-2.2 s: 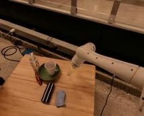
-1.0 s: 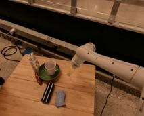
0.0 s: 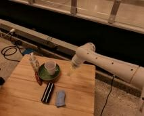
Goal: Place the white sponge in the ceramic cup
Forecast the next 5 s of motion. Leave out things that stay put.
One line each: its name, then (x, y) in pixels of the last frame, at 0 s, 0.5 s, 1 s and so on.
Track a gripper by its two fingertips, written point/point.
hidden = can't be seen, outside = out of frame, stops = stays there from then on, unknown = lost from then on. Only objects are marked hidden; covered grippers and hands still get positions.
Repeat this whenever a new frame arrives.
robot's right gripper: (67, 74)/(72, 62) (66, 83)/(71, 69) (64, 91)/(68, 76) (64, 92)/(67, 76) (60, 93)/(62, 77) (59, 95)/(61, 80) (59, 96)/(61, 81) (59, 97)/(61, 83) (60, 96)/(62, 85) (61, 92)/(61, 89) (61, 91)/(61, 90)

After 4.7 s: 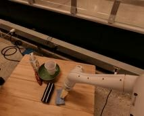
blue-gray sponge: (60, 97) (61, 96) (63, 92) (66, 86) (67, 77) (68, 72) (67, 68) (64, 61) (56, 56) (51, 57) (49, 59)
robot's right gripper: (61, 91)/(61, 90) (61, 90)/(61, 90) (63, 84)/(63, 83) (65, 80)/(65, 79) (67, 71)/(67, 70) (67, 66)/(67, 65) (67, 65)/(67, 64) (63, 53)/(63, 52) (54, 49)/(54, 48) (49, 52)/(49, 51) (48, 54)/(47, 53)

